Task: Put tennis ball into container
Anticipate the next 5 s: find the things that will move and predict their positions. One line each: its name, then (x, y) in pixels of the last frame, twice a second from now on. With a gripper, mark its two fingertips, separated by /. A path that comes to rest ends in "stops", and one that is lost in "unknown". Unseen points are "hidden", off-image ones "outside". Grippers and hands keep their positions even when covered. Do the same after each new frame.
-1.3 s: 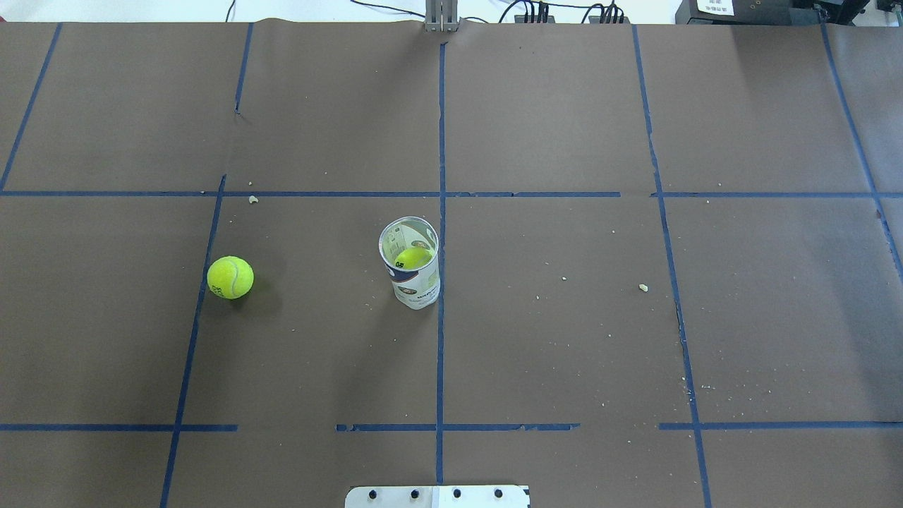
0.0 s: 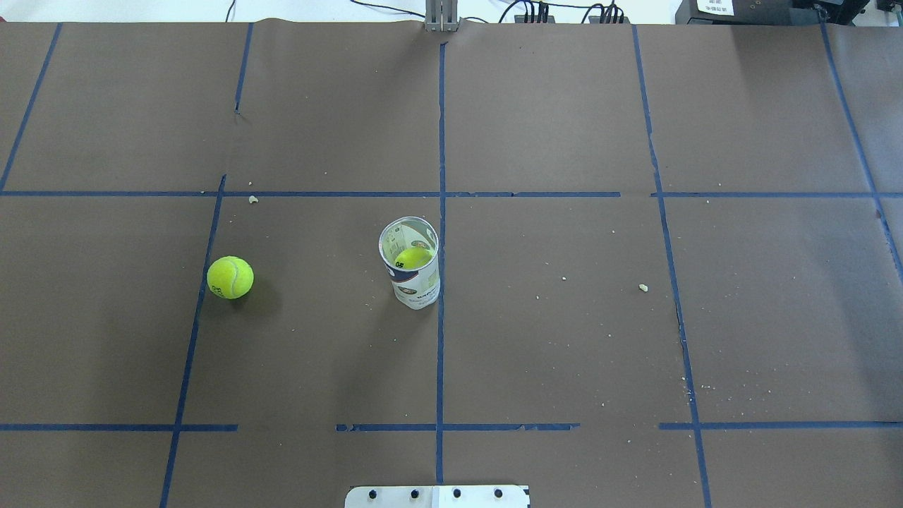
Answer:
yellow tennis ball: (230, 278) (230, 278) (230, 278) (230, 278) (230, 278) (230, 278) (230, 278) (230, 277) (230, 269) (242, 232) (283, 207)
black robot gripper: outside outside (8, 139)/(59, 145) (116, 200)/(173, 202) (179, 250)/(238, 247) (194, 272)/(252, 266) (201, 281)/(258, 275) (207, 281)/(254, 274) (208, 273)/(253, 266) (218, 236)/(268, 227) (256, 212)/(310, 201)

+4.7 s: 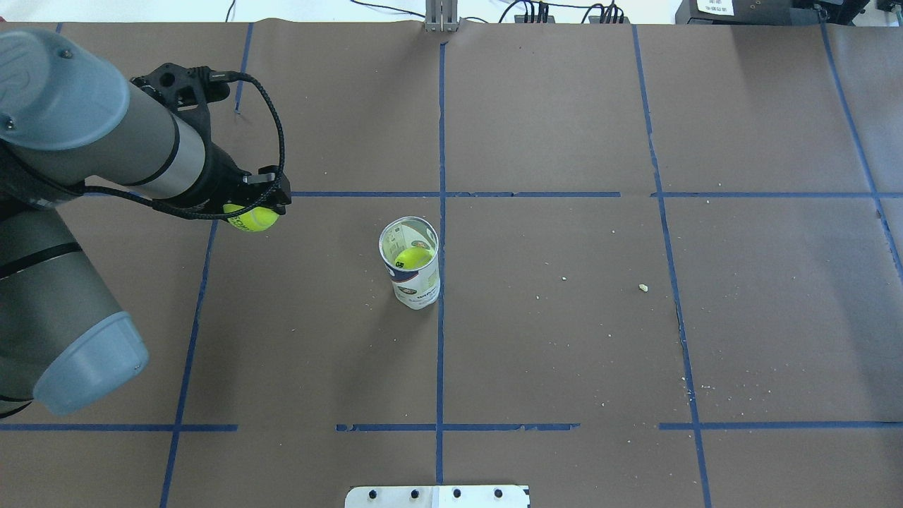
yellow tennis ball: (251, 207) (316, 209) (405, 226) (408, 232) (409, 249) stops
black robot gripper: (226, 212)/(278, 202) (289, 215)/(344, 203) (378, 233)/(432, 219) (379, 237)/(437, 223) (372, 237)/(444, 220) (316, 222)/(394, 212) (188, 148)/(249, 153) outside outside outside outside

